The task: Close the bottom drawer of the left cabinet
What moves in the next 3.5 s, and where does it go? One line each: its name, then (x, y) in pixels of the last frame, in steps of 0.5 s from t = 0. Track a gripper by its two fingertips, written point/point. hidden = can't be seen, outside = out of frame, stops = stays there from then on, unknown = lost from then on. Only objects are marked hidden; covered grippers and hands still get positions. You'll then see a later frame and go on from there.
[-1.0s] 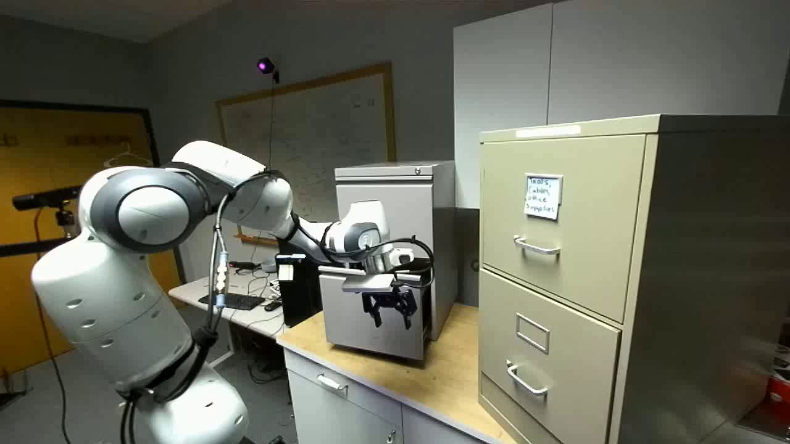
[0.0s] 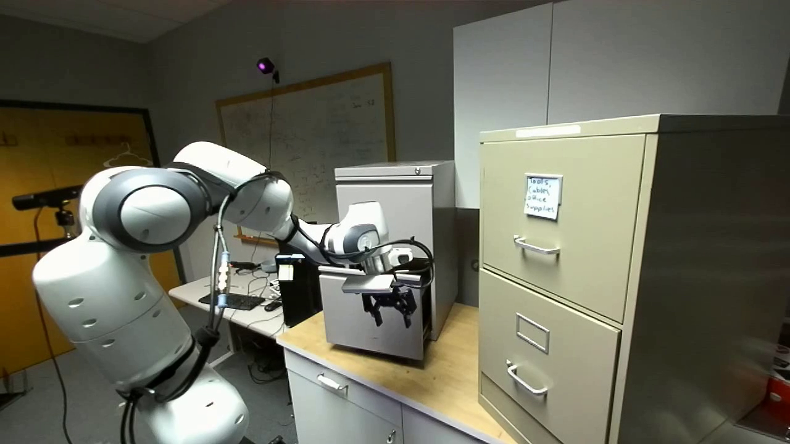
gray metal cabinet drawer: (375, 314) (375, 314) (375, 314) (375, 314) (376, 314) (380, 310) (385, 304) (388, 300)
gripper: (409, 326)/(382, 325) (398, 319)/(386, 319) (381, 302)/(381, 302) (362, 290)/(362, 290) (356, 285)/(355, 285) (360, 280)/(360, 280) (364, 269)/(363, 269) (365, 263)/(364, 263)

